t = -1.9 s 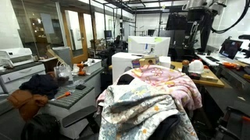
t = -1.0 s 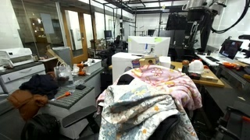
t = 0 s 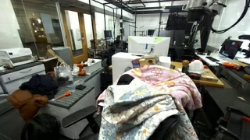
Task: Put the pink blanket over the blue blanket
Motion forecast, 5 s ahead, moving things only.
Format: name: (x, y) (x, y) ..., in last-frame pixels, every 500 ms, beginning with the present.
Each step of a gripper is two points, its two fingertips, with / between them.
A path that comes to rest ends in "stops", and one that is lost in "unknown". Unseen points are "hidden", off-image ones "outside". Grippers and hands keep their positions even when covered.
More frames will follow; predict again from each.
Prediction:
gripper: (189, 42)/(186, 43) (189, 43)/(186, 44) (188, 50)/(184, 52) (185, 55)/(181, 57) (183, 60)/(181, 62) (177, 63)/(177, 66) (173, 65)/(172, 69) (171, 65)/(171, 69) (170, 67)/(169, 72) (170, 68)/(169, 73) (169, 71)/(169, 74)

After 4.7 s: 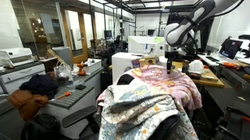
pink patterned blanket: (156, 88) (156, 88) (157, 87) (157, 86) (157, 84) (157, 82) (157, 80) (156, 77) (155, 74) (154, 70) (153, 66)
gripper: (169, 70)/(169, 74) (169, 72)/(169, 73) (168, 72)/(168, 72) (167, 64)/(167, 64) (166, 58)/(166, 58) (165, 53)/(165, 53) (163, 45)/(162, 45) (159, 36)/(159, 36) (156, 21)/(156, 21) (154, 7)/(154, 7) outside

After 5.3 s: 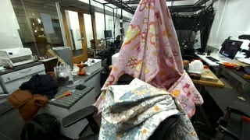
pink patterned blanket: (153, 63) (153, 65) (152, 68) (152, 70) (153, 74) (154, 77) (155, 81) (157, 88) (159, 91) (160, 91) (161, 91)
blue and white patterned blanket: (143, 113) (143, 113) (143, 113) (143, 113) (143, 113) (143, 113) (143, 113) (143, 114) (143, 115) (145, 117) (145, 117)
gripper: outside outside (145, 3)/(144, 2) (144, 5)/(144, 5) (143, 6)/(143, 6) (138, 21)/(138, 21) (142, 48)/(142, 48) (147, 77)/(147, 77) (148, 96)/(148, 96) (148, 102)/(148, 102) (144, 99)/(144, 99)

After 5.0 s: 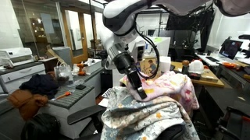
gripper: (144, 99)/(144, 99) (140, 98)/(140, 98) (136, 97)/(137, 96) (131, 94)/(131, 93) (120, 83)/(119, 83) (116, 68)/(113, 70) (122, 60)/(116, 62) (137, 57)/(129, 59) (152, 53)/(143, 54) (165, 50)/(156, 51) (173, 53)/(161, 54)

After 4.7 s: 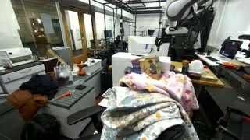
gripper: (169, 50)/(158, 51) (175, 56)/(163, 56) (178, 60)/(166, 59) (182, 66)/(170, 66) (184, 71)/(172, 70) (186, 75)/(174, 74) (187, 78)/(175, 77) (188, 79)/(175, 79) (188, 83)/(176, 82) (184, 84)/(177, 83) (180, 82)/(178, 82)

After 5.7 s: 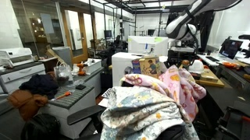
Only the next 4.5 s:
pink patterned blanket: (170, 89) (167, 83) (163, 77) (160, 71) (160, 68) (161, 66) (160, 71) (158, 78) (162, 92) (160, 106)
blue and white patterned blanket: (145, 116) (145, 116) (145, 116) (145, 116) (145, 116) (145, 116) (145, 116) (146, 117) (147, 124) (141, 135)
black office chair: (134, 122) (134, 122) (134, 122) (134, 122) (134, 122) (134, 122) (135, 122) (136, 123) (141, 125) (150, 129)
gripper: (173, 75)/(172, 75) (166, 66)/(165, 66) (162, 55)/(160, 55) (159, 46)/(158, 45) (156, 42)/(155, 41) (156, 39)/(155, 38) (152, 43)/(151, 43) (143, 64)/(142, 64) (136, 86)/(135, 87) (109, 107)/(107, 108)

